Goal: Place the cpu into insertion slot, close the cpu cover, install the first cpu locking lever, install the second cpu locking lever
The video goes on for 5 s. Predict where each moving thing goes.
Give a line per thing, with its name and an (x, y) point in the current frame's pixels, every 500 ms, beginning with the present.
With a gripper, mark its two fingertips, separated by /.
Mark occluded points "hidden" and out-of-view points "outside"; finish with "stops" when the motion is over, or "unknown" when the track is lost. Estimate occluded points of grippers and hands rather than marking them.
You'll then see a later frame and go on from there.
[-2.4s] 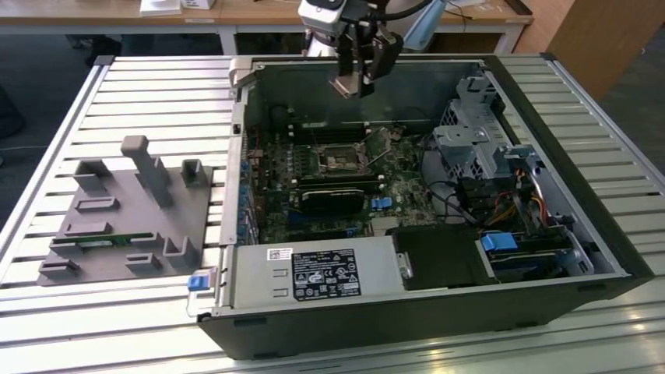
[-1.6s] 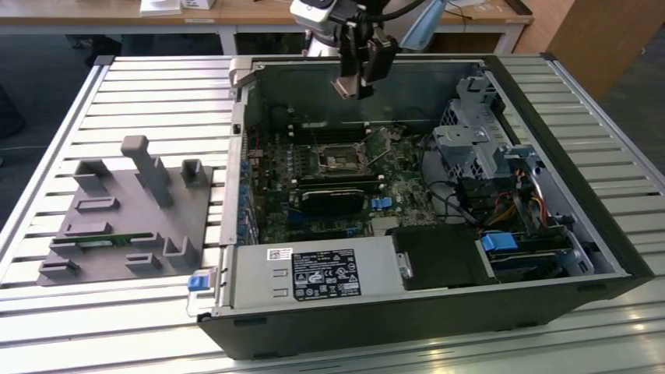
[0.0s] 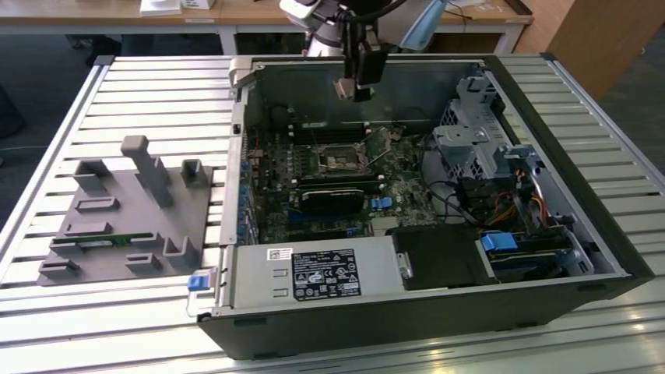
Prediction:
gripper: (359, 109)/(351, 89) (358, 110)/(352, 90) (357, 112)/(353, 92) (357, 114)/(352, 94) (357, 116)/(352, 97) (357, 117)/(352, 98) stops

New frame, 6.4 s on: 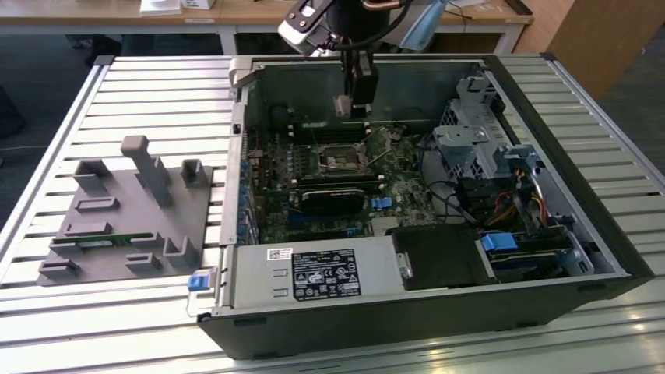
silver CPU chip: (352, 105) (352, 107) (352, 109) (351, 112) (351, 114) (351, 115) (351, 115) (351, 117) stops
gripper: (356, 125)/(351, 105) (355, 126)/(351, 107) (355, 129)/(350, 109) (355, 131)/(350, 112) (354, 132)/(349, 113) (354, 133)/(349, 114) (354, 134)/(349, 115) stops

